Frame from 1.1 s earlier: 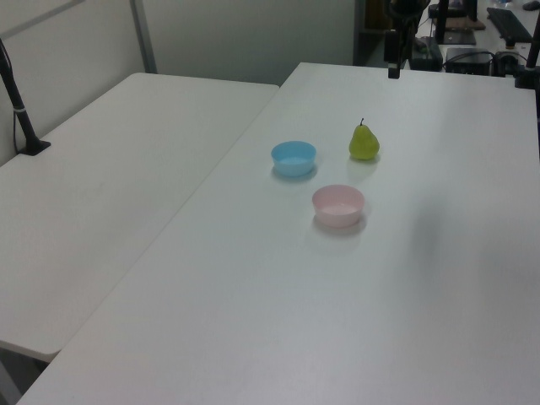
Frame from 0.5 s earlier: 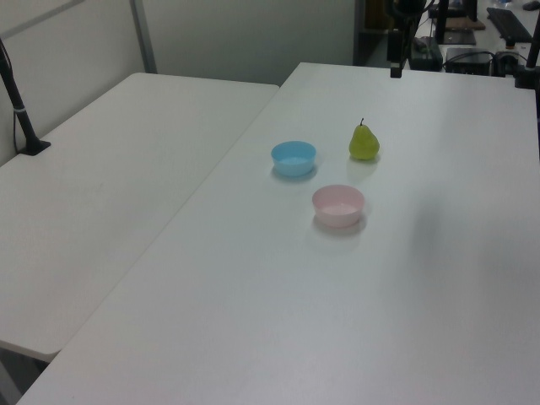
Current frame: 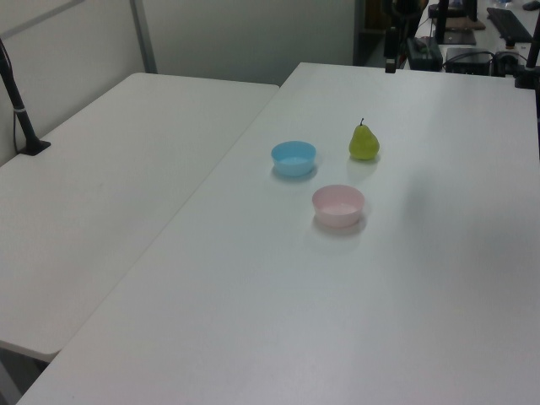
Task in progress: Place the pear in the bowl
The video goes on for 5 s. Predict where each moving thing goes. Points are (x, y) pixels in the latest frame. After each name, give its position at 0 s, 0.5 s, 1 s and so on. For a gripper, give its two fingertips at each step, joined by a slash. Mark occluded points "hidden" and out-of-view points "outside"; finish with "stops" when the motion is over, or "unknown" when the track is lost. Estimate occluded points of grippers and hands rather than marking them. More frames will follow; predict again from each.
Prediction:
green pear: (364, 143) (364, 143) (364, 143) (364, 143) (361, 141) (365, 110) (356, 112) (348, 145) (344, 176) (341, 194) (341, 193)
gripper: (397, 55)/(390, 72) (379, 79)/(370, 96) (372, 116)/(365, 133) (367, 135)/(361, 153) (367, 138)/(362, 153) (370, 110)/(365, 124) (362, 108)/(355, 123) (357, 142)/(350, 160) (348, 175)/(342, 194) (345, 190)/(338, 209) (348, 160)/(338, 184)

